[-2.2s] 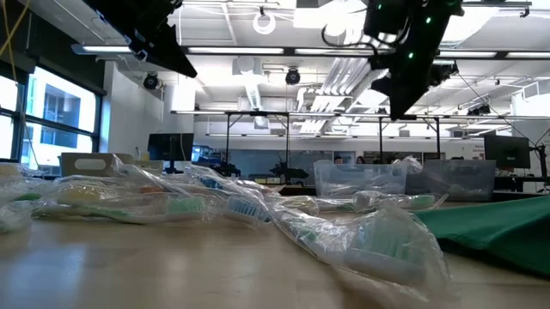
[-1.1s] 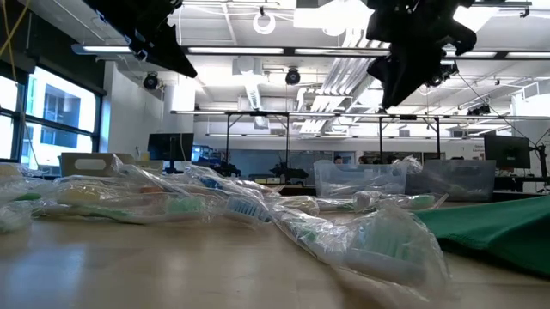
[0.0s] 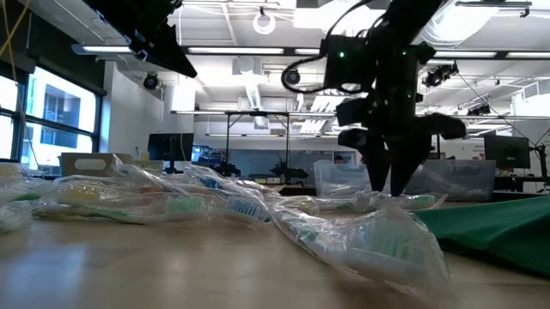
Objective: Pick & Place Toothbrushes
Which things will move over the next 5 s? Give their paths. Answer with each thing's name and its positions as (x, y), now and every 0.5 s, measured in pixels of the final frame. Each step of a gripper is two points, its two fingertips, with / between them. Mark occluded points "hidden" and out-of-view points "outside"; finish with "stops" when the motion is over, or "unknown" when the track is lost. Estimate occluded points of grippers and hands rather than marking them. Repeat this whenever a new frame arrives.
wrapped white toothbrush: (380, 200) (380, 200) (376, 179) (374, 103) (380, 65) (363, 75) (346, 106) (346, 142) (351, 160) (354, 166) (355, 172)
robot's right gripper: (395, 195)/(380, 193) (396, 208)/(385, 207) (388, 192)/(386, 192) (379, 113)/(378, 113) (386, 71)/(385, 71) (364, 79)/(364, 79) (347, 116)/(347, 116) (351, 151)/(351, 150) (359, 169)/(360, 169) (364, 173)/(365, 172) (362, 171)/(366, 169)

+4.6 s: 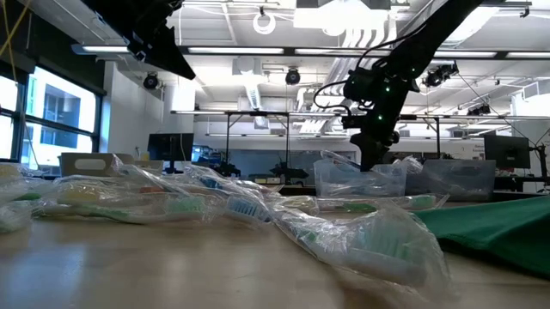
wrapped white toothbrush: (354, 167) (355, 173) (355, 177) stops
robot's right gripper: (364, 173)/(365, 172) (362, 167)/(366, 165) (352, 141)/(355, 139) (339, 133)/(342, 133) (330, 128)/(333, 128) (321, 117)/(324, 119) (320, 114)/(323, 116) (313, 102)/(313, 105) (357, 128)/(356, 132) (386, 143)/(382, 145) (400, 192)/(395, 190)

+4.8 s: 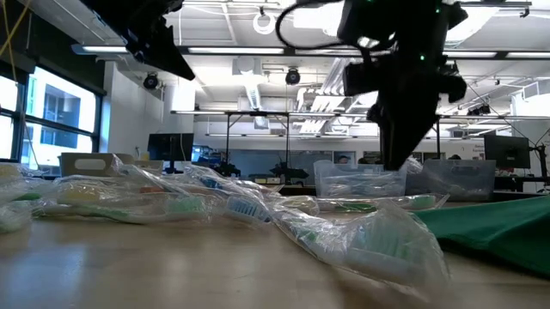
wrapped green toothbrush: (376, 204) (377, 205) (377, 205) (376, 178) (362, 130) (330, 60) (313, 37) (307, 33) (307, 33) (308, 34) (309, 37)
robot's left gripper: (194, 77)/(195, 77) (194, 78)/(194, 77) (194, 78)/(194, 77) (194, 78)/(194, 77) (200, 71)/(200, 71) (235, 54)/(235, 54) (268, 48)/(268, 48) (271, 34)/(272, 29) (277, 23)/(279, 13) (295, 21)/(295, 9) (299, 19)/(301, 7)
robot's right gripper: (394, 169)/(389, 169) (407, 216)/(402, 213) (404, 215)/(403, 214) (415, 208)/(415, 208) (400, 129)/(399, 129) (349, 70)/(349, 70) (321, 56)/(321, 56) (320, 57)/(320, 57) (319, 56)/(319, 56) (320, 58)/(320, 58) (322, 61)/(322, 61)

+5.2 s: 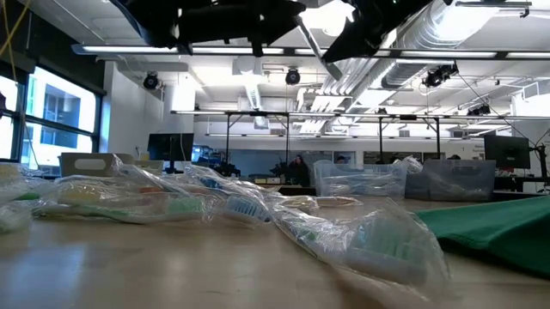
wrapped green toothbrush: (309, 38) (306, 43) (302, 48) (290, 55) (246, 74) (201, 92) (154, 110) (134, 126) (131, 139) hidden hidden
robot's left gripper: (302, 18)/(304, 7) (303, 13)/(303, 12) (303, 17)/(304, 15) (287, 34)/(288, 33) (241, 63)/(242, 62) (208, 72)/(209, 72) (165, 96)/(166, 96) (147, 116)/(149, 117) (138, 139)/(139, 139) (127, 135)/(141, 140) (148, 137)/(158, 139)
robot's right gripper: (323, 62)/(323, 62) (323, 63)/(323, 63) (323, 62)/(324, 63) (354, 29)/(354, 35) (380, 68)/(382, 70) (378, 76)/(379, 76) (369, 100)/(370, 100) stops

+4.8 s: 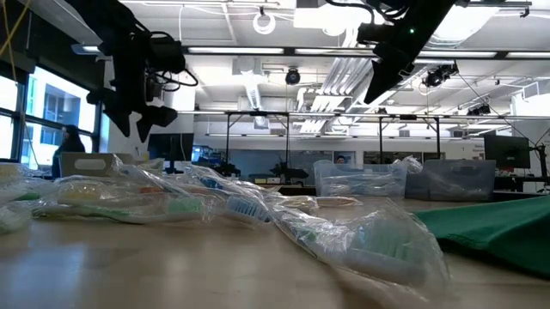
wrapped orange toothbrush: (316, 203) (316, 203) (316, 203) (316, 203) (316, 203) (316, 203) (316, 203) (316, 203) (316, 202) (328, 191) (341, 170)
robot's left gripper: (130, 134)/(144, 139) (167, 137)/(169, 137) (185, 127)/(185, 127) (196, 99)/(196, 99) (181, 83)/(181, 83) (176, 73)/(176, 73) (178, 71)/(178, 71) (177, 72)/(177, 72) (178, 72)/(178, 72) (181, 67)/(181, 67) (181, 67)/(181, 67)
robot's right gripper: (366, 104)/(367, 103) (366, 104)/(367, 103) (366, 103)/(366, 103) (363, 101)/(363, 101) (350, 79)/(349, 80) (331, 91)/(330, 93) (337, 172)/(331, 171) (335, 199)/(329, 197) (335, 205)/(332, 204) (361, 201)/(360, 200) (386, 125)/(386, 126)

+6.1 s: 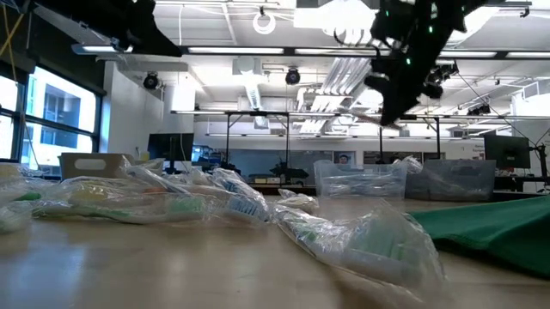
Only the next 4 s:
wrapped orange toothbrush: (368, 118) (394, 131) (423, 136) (438, 161) (440, 173) stops
robot's right gripper: (385, 126)/(385, 126) (407, 144)/(408, 144) (432, 140)/(433, 140) (444, 165)/(446, 164) (433, 169)/(442, 169) (429, 166)/(445, 166) (415, 132)/(419, 133) (380, 84)/(380, 84) (360, 66)/(360, 66)

